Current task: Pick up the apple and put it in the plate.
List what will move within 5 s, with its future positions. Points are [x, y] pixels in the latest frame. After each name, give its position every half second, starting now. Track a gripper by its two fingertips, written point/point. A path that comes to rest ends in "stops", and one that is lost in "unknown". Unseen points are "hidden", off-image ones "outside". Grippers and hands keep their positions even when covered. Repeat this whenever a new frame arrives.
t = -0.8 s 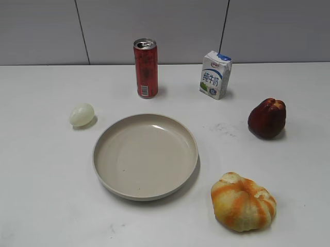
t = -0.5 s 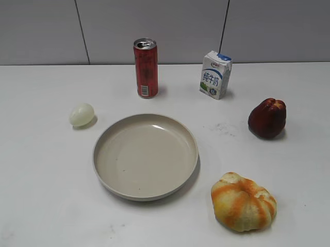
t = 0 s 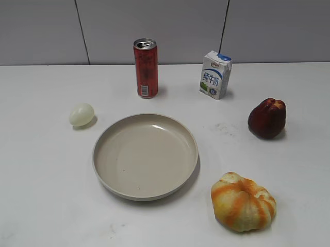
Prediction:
dark red apple: [267, 118] [267, 118] [267, 118] [253, 119] [203, 120] [156, 122] [155, 129] [155, 137] [155, 140] stops
robot's right gripper: outside [307, 74]/outside [272, 85]/[301, 86] [261, 110]/[287, 111] [248, 95]/[274, 95] [148, 116]/[173, 106] [145, 140]/[170, 127] [156, 90]/[183, 82] [241, 62]/[269, 61] [284, 78]/[315, 78] outside

